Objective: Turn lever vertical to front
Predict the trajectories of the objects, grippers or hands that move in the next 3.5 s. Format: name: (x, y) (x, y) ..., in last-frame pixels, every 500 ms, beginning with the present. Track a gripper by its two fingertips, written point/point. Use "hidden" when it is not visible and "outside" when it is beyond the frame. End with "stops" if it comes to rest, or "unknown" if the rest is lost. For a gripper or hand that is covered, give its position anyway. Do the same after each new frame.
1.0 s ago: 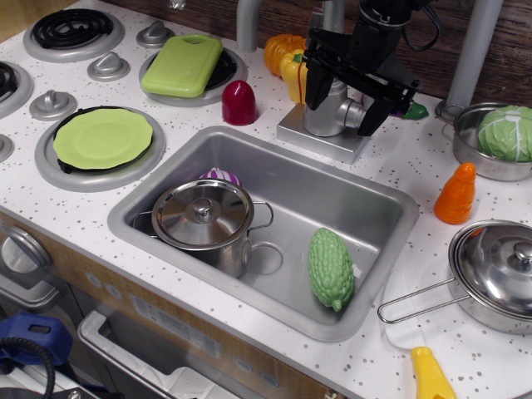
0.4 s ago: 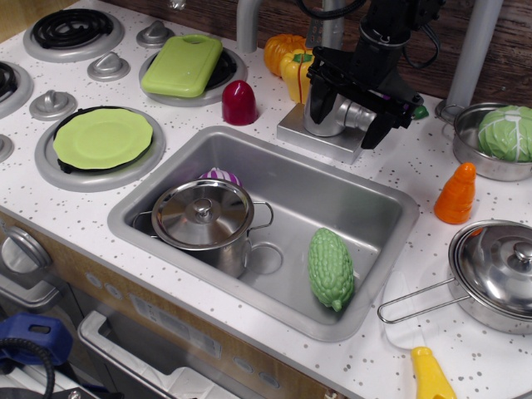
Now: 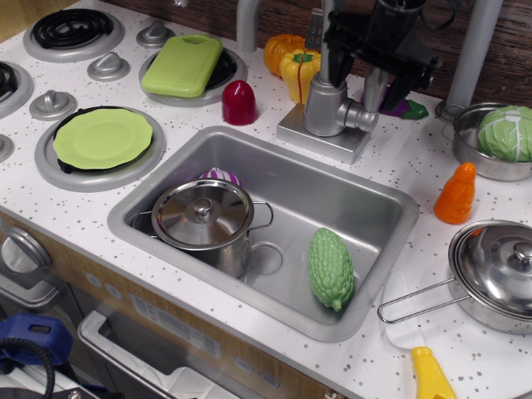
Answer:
silver faucet lever: (373, 91) (373, 91) (373, 91) (366, 107) (357, 128) (355, 134) stops
black robot gripper: (336, 86)/(386, 111) (350, 82)/(397, 104) (359, 86)/(387, 99) (348, 109)/(378, 121) (336, 140)/(367, 148) (333, 146)/(370, 157) (330, 146)/(377, 162) (327, 145)/(383, 165)

